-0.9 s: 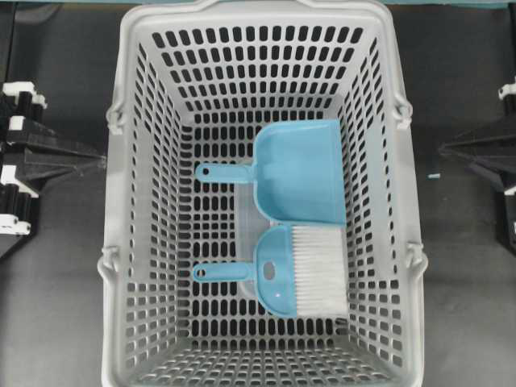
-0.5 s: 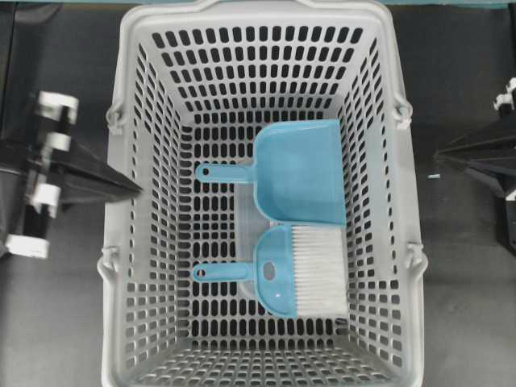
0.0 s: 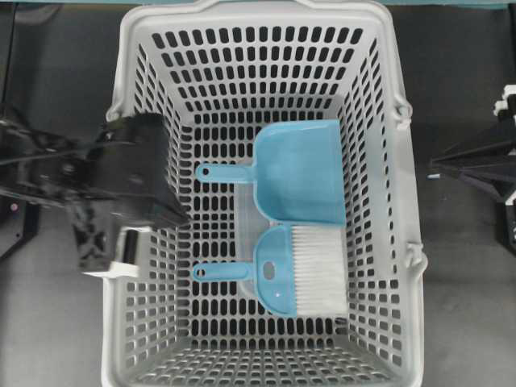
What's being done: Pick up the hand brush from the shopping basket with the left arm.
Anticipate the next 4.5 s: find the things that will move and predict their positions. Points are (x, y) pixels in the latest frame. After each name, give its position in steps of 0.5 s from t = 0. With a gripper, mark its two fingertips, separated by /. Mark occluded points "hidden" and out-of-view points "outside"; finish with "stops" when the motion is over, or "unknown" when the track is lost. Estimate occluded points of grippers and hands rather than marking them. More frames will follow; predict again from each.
blue hand brush: (289, 271) (289, 271) (289, 271) (289, 271) (286, 271) (295, 263) (313, 249) (313, 249) (313, 257) (315, 262)
robot's left gripper: (189, 218)/(189, 224) (203, 211)/(199, 276) (228, 242)/(227, 302) (221, 246)/(221, 301) (225, 267)/(225, 286) (235, 260)/(234, 283) (252, 231)/(250, 257) (260, 233)/(258, 260) (265, 240)/(264, 266) (268, 246)/(266, 271)
robot's right gripper: (450, 178)/(449, 163) (453, 205)/(446, 138) (453, 205)/(446, 139) (453, 205)/(446, 139) (453, 206)/(446, 140) (451, 207)/(445, 142) (451, 207)/(445, 142) (451, 207)/(445, 142) (452, 206)/(446, 141) (456, 206)/(449, 140)

